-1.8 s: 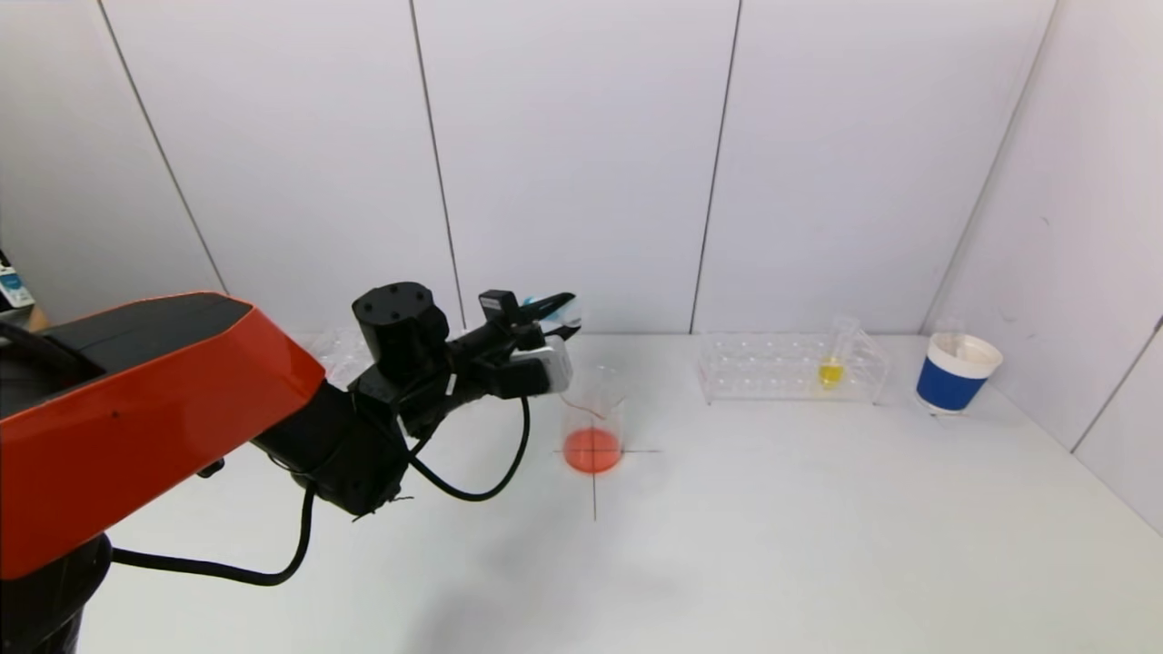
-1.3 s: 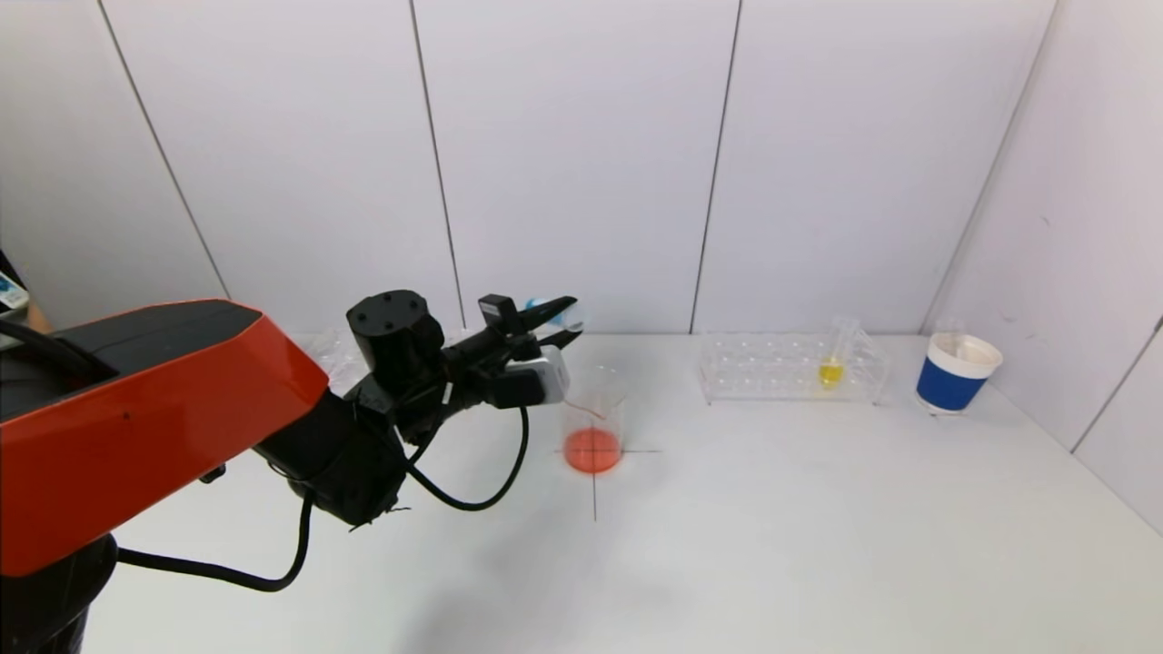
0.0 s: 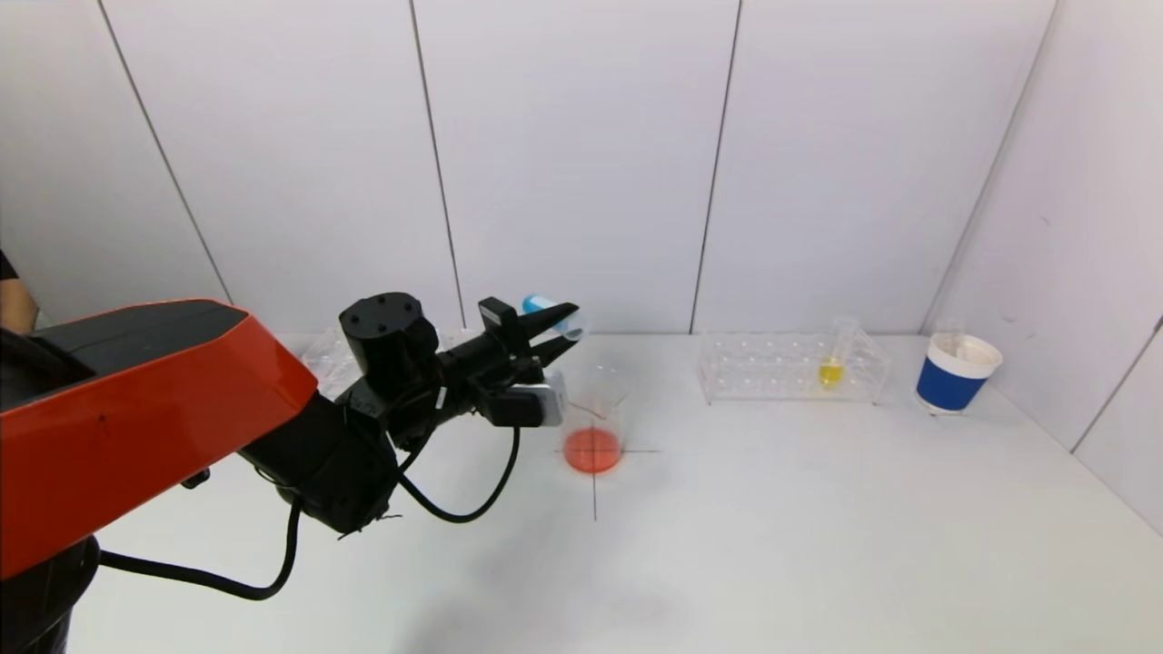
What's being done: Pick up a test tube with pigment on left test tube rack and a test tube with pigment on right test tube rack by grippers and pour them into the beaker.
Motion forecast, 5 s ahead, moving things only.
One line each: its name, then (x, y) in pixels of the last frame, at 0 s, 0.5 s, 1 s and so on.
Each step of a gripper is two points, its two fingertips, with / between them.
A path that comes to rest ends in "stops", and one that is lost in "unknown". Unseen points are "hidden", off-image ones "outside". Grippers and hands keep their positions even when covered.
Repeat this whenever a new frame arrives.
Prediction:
test tube with blue pigment: (552, 318) (556, 322) (562, 335) (563, 346) (561, 345) (560, 338) (554, 333) (552, 327) (552, 321) (546, 315) (526, 302)
robot's left gripper: (572, 304)/(576, 321) (574, 309)/(577, 325) (583, 325)/(585, 341) (585, 340)/(586, 355) (583, 338)/(583, 353) (580, 332)/(580, 347) (576, 327)/(575, 342) (574, 324)/(572, 338) (575, 319)/(572, 333) (574, 316)/(571, 330) (555, 290)/(556, 307)

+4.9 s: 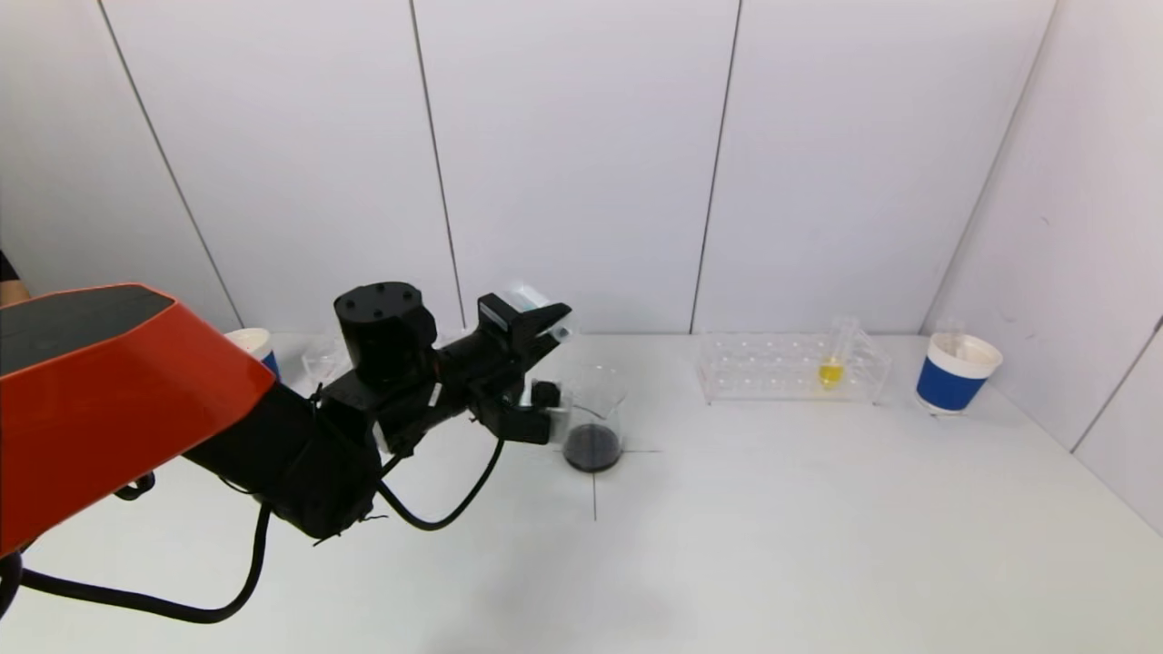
test tube with blue pigment: (541, 311) (484, 280) (426, 249) (352, 217) (255, 225) (199, 251) (178, 281) (182, 293) (198, 294) (216, 307) (229, 322)
robot's left gripper: (564, 303)/(563, 319) (511, 248)/(520, 266) (441, 187)/(458, 204) (342, 162)/(363, 174) (232, 168)/(255, 173) (159, 207)/(183, 207) (147, 243)/(170, 241) (141, 259)/(163, 256) (166, 252)/(186, 250) (189, 266)/(208, 264) (200, 281)/(218, 279)

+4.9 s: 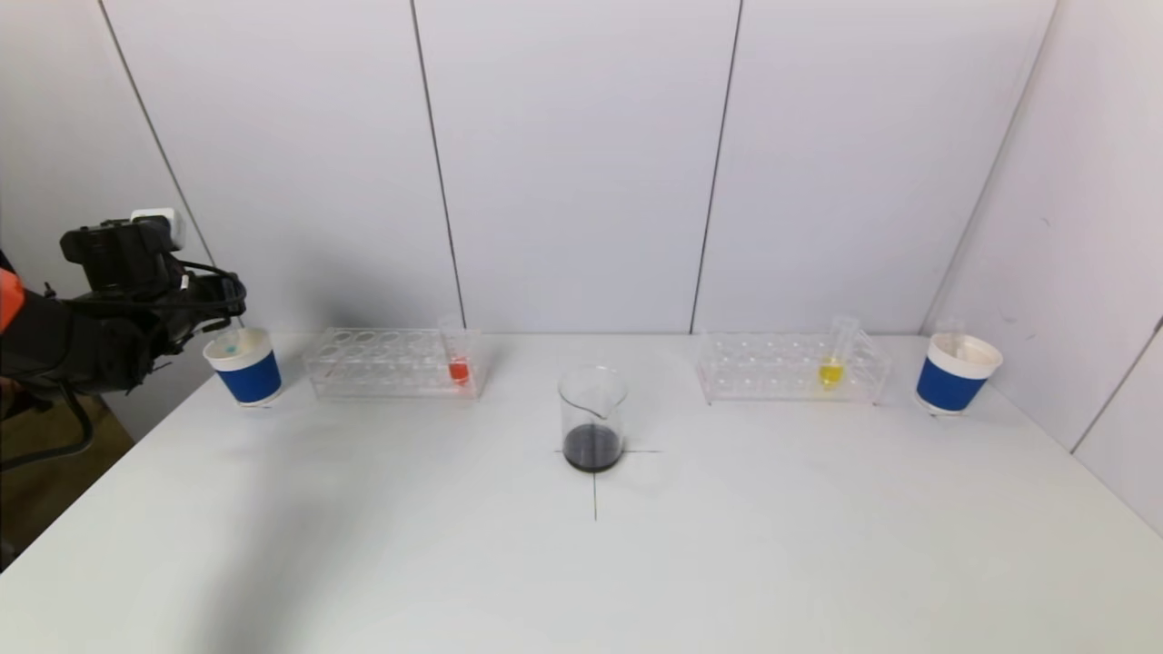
test tube with blue pigment: (227, 320) (233, 330) (239, 340) (244, 347) (244, 347) (244, 349) stops
robot's left gripper: (198, 278)/(216, 276) (210, 293)/(227, 291) (210, 307)/(228, 305) (209, 311)/(227, 309) (206, 312)/(228, 309) (182, 314)/(252, 304) (174, 312)/(255, 301) (168, 302)/(249, 290) (141, 260)/(233, 251) (96, 237)/(212, 230) outside/(71, 306)

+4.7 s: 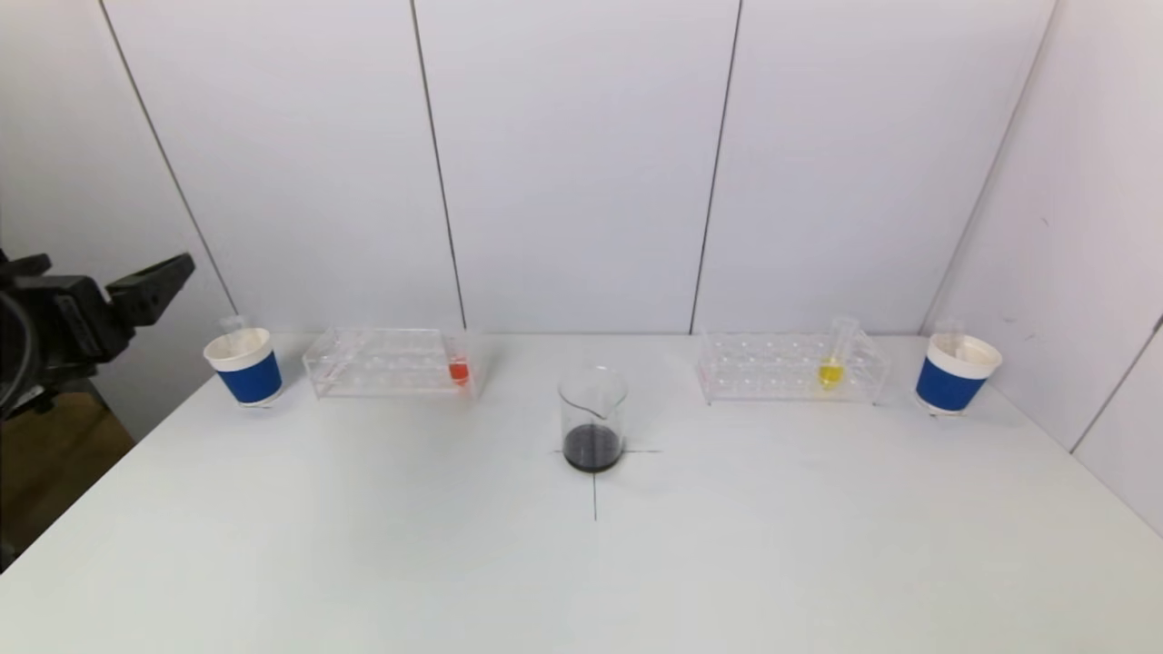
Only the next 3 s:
robot's left gripper: (33, 255)/(167, 249) outside outside outside outside stops

